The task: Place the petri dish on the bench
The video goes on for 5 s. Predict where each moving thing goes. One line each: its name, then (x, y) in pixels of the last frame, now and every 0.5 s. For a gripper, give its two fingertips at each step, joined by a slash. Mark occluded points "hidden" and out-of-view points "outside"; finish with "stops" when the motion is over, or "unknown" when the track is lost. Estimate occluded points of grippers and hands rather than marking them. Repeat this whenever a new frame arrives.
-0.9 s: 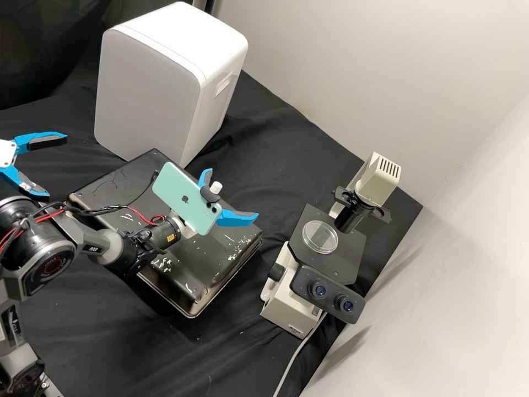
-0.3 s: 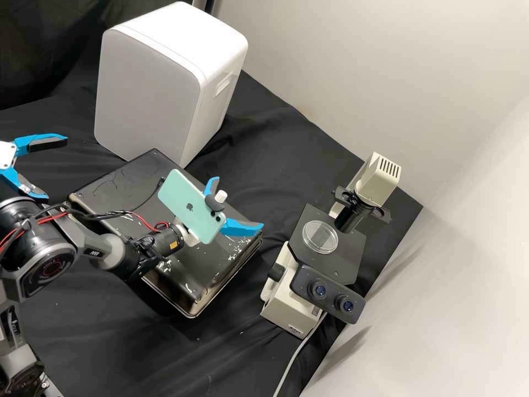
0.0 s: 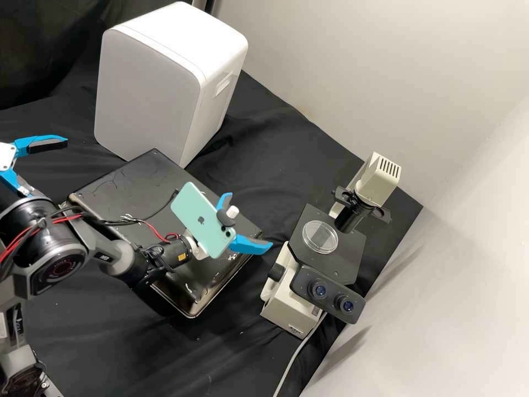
left gripper: (68, 141)/(48, 199) (69, 142)/(47, 201) (69, 143)/(49, 203) (71, 151)/(52, 210) (73, 153)/(55, 213) (74, 156)/(55, 218) (75, 159)/(55, 221) stops
right gripper: (231, 194)/(273, 244) (258, 201)/(296, 255) (270, 200)/(308, 252) (280, 204)/(319, 253) (290, 212)/(329, 260) (298, 210)/(338, 259) (303, 208)/(344, 257) (304, 205)/(345, 253) (305, 203)/(346, 248) (306, 203)/(344, 243) (307, 203)/(342, 237)

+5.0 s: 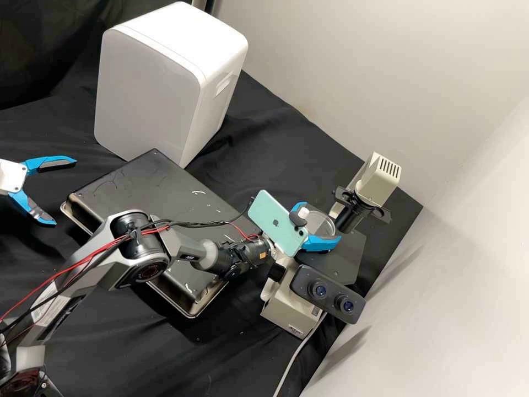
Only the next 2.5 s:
clear petri dish: (318, 227) (313, 221) (305, 218) (291, 216) (259, 213) (236, 201)
right gripper: (308, 203)/(341, 237) (305, 200)/(336, 232) (298, 198)/(327, 228) (283, 196)/(312, 227) (252, 192)/(281, 224) (227, 180)/(258, 211)

